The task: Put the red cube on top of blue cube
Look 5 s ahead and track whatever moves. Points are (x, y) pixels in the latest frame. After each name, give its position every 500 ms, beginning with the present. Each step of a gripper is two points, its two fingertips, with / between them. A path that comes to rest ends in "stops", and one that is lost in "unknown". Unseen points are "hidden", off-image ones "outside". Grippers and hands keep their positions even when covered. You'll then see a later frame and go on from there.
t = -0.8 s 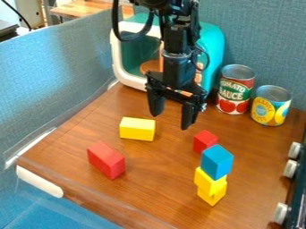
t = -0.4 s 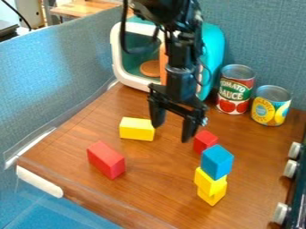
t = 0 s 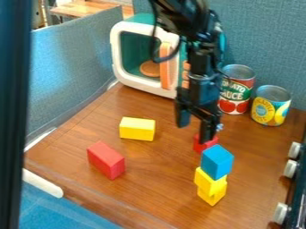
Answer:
red cube: (206, 142) (205, 142) (203, 144) (208, 115) (207, 87) (210, 84) (224, 125) (215, 160) (215, 158) (219, 147) (219, 137)
black robot gripper: (183, 126)/(206, 142) (197, 129)/(218, 142) (203, 132)/(215, 143) (206, 102)/(221, 112) (205, 73)/(221, 83) (209, 68)/(225, 80) (226, 110)/(240, 124) (219, 144)/(232, 162) (218, 141)/(232, 159) (223, 131)/(237, 149) (221, 121)/(235, 137)

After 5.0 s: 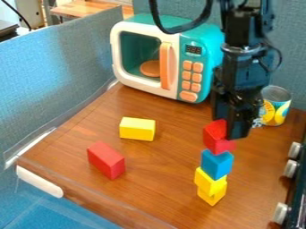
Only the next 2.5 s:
red cube: (219, 137) (215, 137) (216, 139) (218, 144) (217, 146) (217, 146)
black robot gripper: (221, 121)/(235, 137) (218, 122)/(232, 137) (219, 124)/(233, 139) (220, 126)/(236, 142) (213, 109)/(237, 124) (196, 87)/(223, 100)

